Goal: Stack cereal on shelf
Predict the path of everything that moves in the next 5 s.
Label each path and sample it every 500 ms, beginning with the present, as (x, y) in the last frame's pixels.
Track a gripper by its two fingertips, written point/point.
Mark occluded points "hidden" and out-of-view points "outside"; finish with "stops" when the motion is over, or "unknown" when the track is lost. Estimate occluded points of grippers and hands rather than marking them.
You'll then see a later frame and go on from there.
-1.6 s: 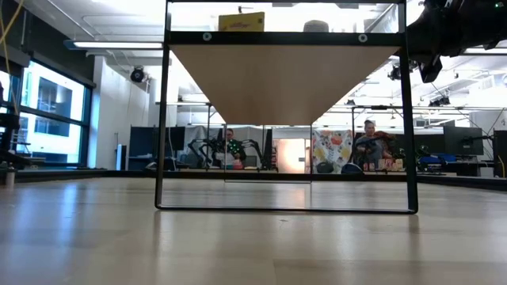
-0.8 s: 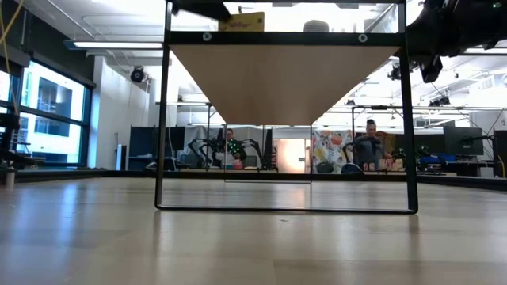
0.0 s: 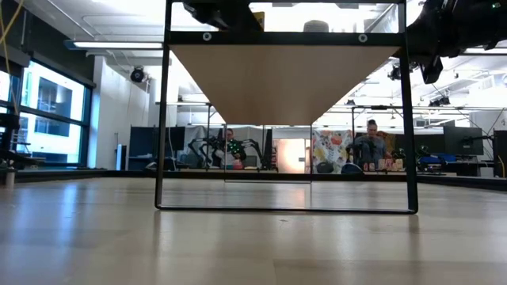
robot's left gripper: (261, 36)/(261, 36) (266, 36)/(266, 36) outside (205, 2)/(205, 2) (221, 61)/(221, 61) (227, 88)/(227, 88) (227, 81)/(227, 81) (222, 64)/(222, 64) (240, 30)/(240, 30) (250, 31)/(250, 31) (264, 52)/(264, 52)

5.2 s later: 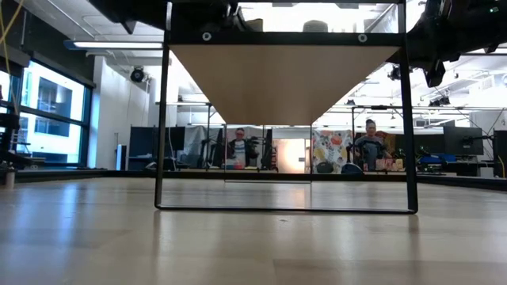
robot's left gripper: (272, 50)/(272, 50) outside outside outside outside outside outside stops
robot's right gripper: (374, 55)/(374, 55) (375, 57)/(375, 57) (372, 37)/(372, 37) outside outside outside outside outside outside outside outside

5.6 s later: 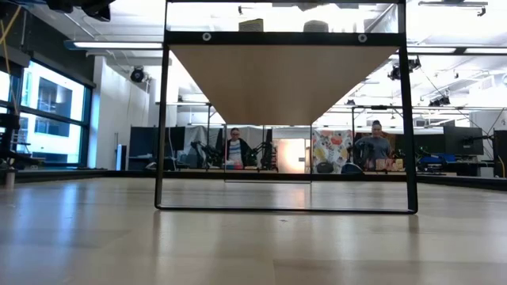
purple Raisin Bran box: (326, 1) (339, 11) (337, 14) (329, 16) (325, 18) (336, 19) (335, 19) stops
robot's right gripper: outside (330, 10)/(342, 18) (326, 18)/(338, 25) (319, 16)/(334, 24) (312, 13)/(327, 22) (322, 21)/(338, 27) (323, 21)/(339, 27) (317, 19)/(347, 31) (312, 11)/(344, 27) outside/(355, 19) outside/(352, 12)

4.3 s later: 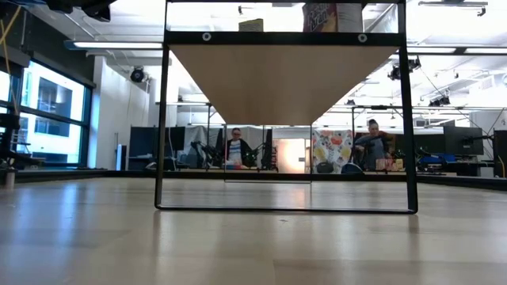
robot's left gripper: outside outside outside outside outside outside (165, 17)/(165, 17) (173, 26)/(170, 21) stops
robot's right gripper: (317, 5)/(349, 24) outside/(353, 14) outside/(387, 4) outside (421, 38)/(416, 67) (407, 33)/(394, 56) (392, 24)/(386, 45) (388, 25)/(384, 46) (386, 36)/(383, 47) (395, 46)/(395, 47) (421, 10)/(421, 10)

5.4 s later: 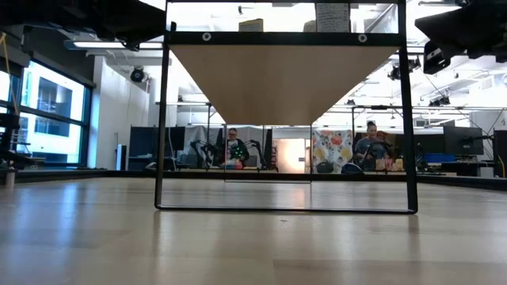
robot's left gripper: (174, 26)/(169, 20) (174, 26)/(169, 20) (174, 24)/(169, 17) (182, 37)/(173, 19) (105, 13)/outside outside outside outside outside outside outside
robot's right gripper: (415, 23)/(415, 23) (413, 19)/(413, 19) (402, 31)/(402, 31) (399, 34)/(399, 34) (398, 37)/(398, 37) (398, 37)/(398, 37) (398, 38)/(398, 38) (398, 38)/(398, 38) (397, 39)/(397, 39) stops

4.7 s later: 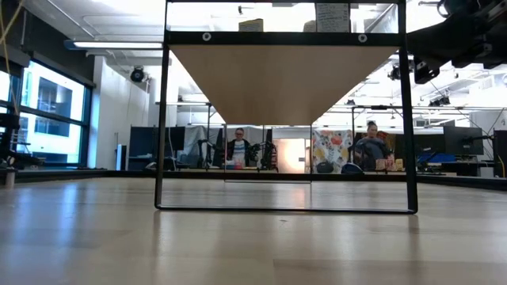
purple Raisin Bran box: hidden hidden (232, 8) (228, 11) (228, 13) (228, 13) (229, 13) (234, 15) (242, 18) stops
robot's left gripper: outside outside outside outside (230, 6)/(216, 6) (232, 7)/(216, 7) (242, 2)/(220, 3) (246, 1)/(226, 6) outside/(226, 4) outside outside

